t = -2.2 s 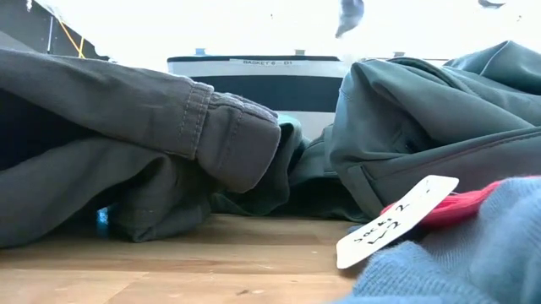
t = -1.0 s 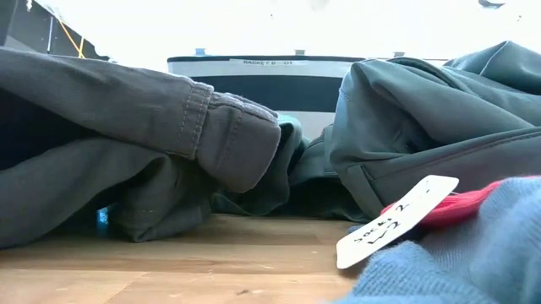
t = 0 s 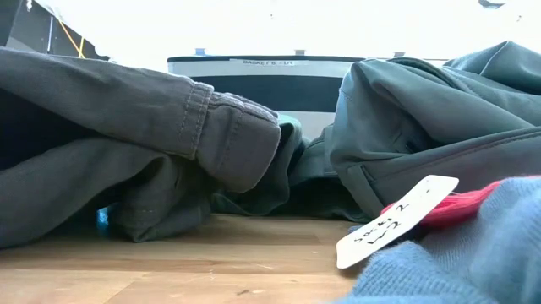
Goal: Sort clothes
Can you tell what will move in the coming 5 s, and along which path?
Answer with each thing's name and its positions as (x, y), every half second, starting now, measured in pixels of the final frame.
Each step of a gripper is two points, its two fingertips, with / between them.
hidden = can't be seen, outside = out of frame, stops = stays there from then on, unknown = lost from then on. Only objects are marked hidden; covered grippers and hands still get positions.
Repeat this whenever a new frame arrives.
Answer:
left gripper: outside outside outside outside outside outside outside outside outside (298, 56)/(304, 51) (275, 28)/(284, 17)

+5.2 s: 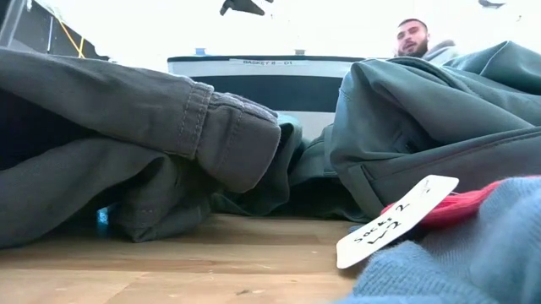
green trousers: (407, 139) (407, 139) (407, 139) (409, 140) (420, 142) (442, 143) (453, 144) stops
left gripper: (265, 14)/(274, 2) (242, 10)/(250, 0) (239, 23)/(247, 6) (241, 33)/(249, 12) (240, 32)/(249, 12) (240, 33)/(249, 13) (242, 29)/(251, 9) (245, 24)/(252, 3) stops
right gripper: outside (402, 13)/(392, 0) (379, 48)/(369, 33) (376, 100)/(363, 89) (397, 127)/(379, 118) outside outside outside outside (469, 152)/(448, 148) (461, 166)/(440, 161)

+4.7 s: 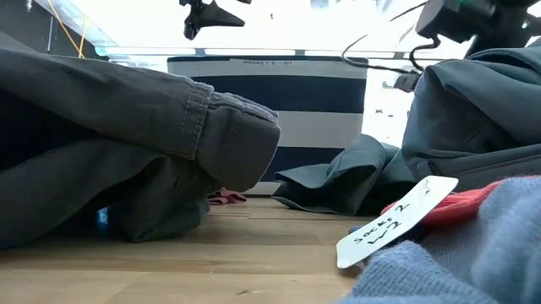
red sock: hidden hidden hidden (396, 144) (360, 63) (307, 5) hidden hidden hidden (280, 13) (271, 30)
left gripper: (245, 24)/(251, 3) (244, 26)/(252, 5) (242, 30)/(250, 8) (239, 33)/(248, 11) (250, 15)/(255, 5) outside outside outside outside (269, 3)/(271, 0) (263, 20)/(266, 17)
right gripper: (469, 152)/(448, 148) (456, 173)/(435, 167) (440, 187)/(431, 184) (409, 145)/(402, 142) (363, 51)/(359, 50) outside outside outside outside outside outside

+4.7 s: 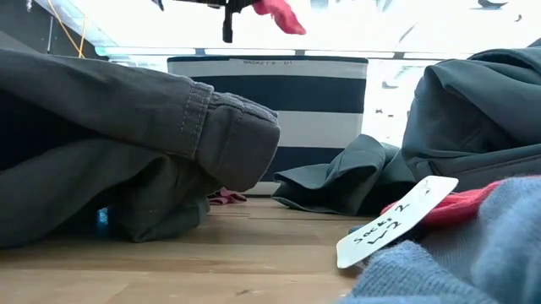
red sock: (280, 13) (265, 40) hidden hidden hidden hidden hidden hidden hidden hidden hidden
left gripper: (269, 3)/(271, 0) (260, 32)/(263, 28) (281, 53)/(286, 48) (302, 66)/(308, 61) (288, 59)/(294, 51) (274, 51)/(281, 42) (229, 8)/(235, 0) (206, 29)/(205, 0) (197, 29)/(190, 0) (203, 19)/(194, 0) (209, 16)/(202, 0)
right gripper: outside outside outside outside outside outside outside (385, 0)/(363, 0) (450, 111)/(411, 100) (499, 201)/(464, 199) (486, 196)/(473, 194)

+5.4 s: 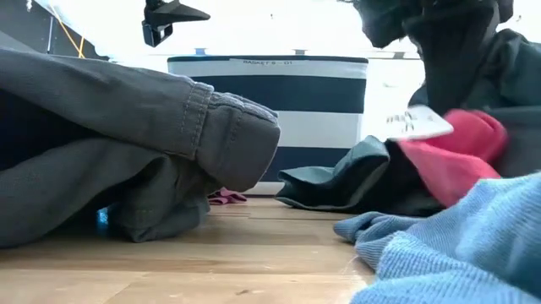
green trousers: (455, 142) (453, 117) (445, 108) (443, 108) (440, 108) (439, 108) (445, 113) (441, 143) (440, 150) stops
red sock with white tag: (456, 159) (376, 53) (311, 7) (306, 6) (302, 5) (300, 4) hidden hidden (245, 4) (222, 45) (211, 56)
left gripper: (211, 17)/(205, 0) outside outside outside (286, 0)/(282, 0) (286, 0)/(285, 0) outside outside outside (213, 54)/(216, 49) (210, 54)/(213, 50)
right gripper: (463, 118)/(453, 117) (396, 15)/(387, 12) outside outside outside outside outside (500, 36)/(484, 8) outside outside outside

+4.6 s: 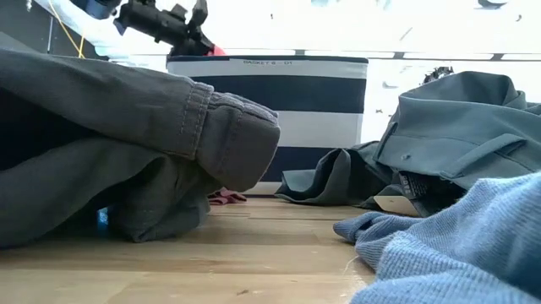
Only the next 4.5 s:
red sock with white tag: (216, 56) (209, 56) (202, 56) hidden hidden hidden hidden hidden hidden hidden
left gripper: (213, 54)/(216, 49) (209, 54)/(213, 50) (205, 53)/(209, 51) (213, 66)/(227, 62) (188, 24)/(196, 15) outside outside (72, 144)/(97, 144) (70, 154)/(95, 154) (68, 165)/(93, 165)

